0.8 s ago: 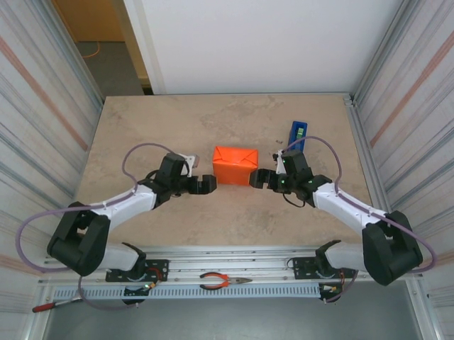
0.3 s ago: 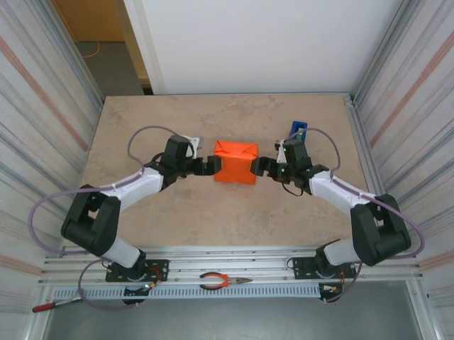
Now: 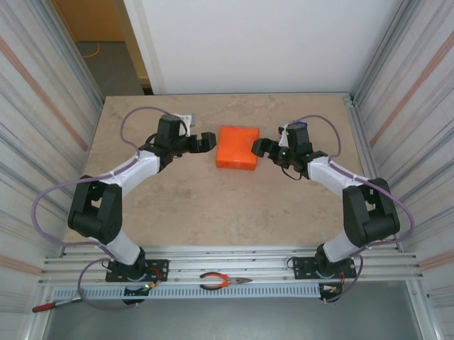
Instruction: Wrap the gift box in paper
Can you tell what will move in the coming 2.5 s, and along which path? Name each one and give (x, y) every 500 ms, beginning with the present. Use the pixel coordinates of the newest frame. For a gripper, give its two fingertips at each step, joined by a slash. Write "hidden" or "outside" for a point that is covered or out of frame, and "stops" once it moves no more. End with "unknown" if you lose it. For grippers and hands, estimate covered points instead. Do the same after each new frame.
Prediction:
robot's left gripper: (195, 140)/(214, 139) (163, 140)/(184, 137) (129, 154)/(153, 152) (143, 159)/(167, 162) stops
robot's right gripper: (254, 148)/(271, 155) (274, 151)/(294, 159) (309, 146)/(332, 154) (309, 162)/(333, 167) (309, 157)/(332, 162) (308, 157)/(331, 161)

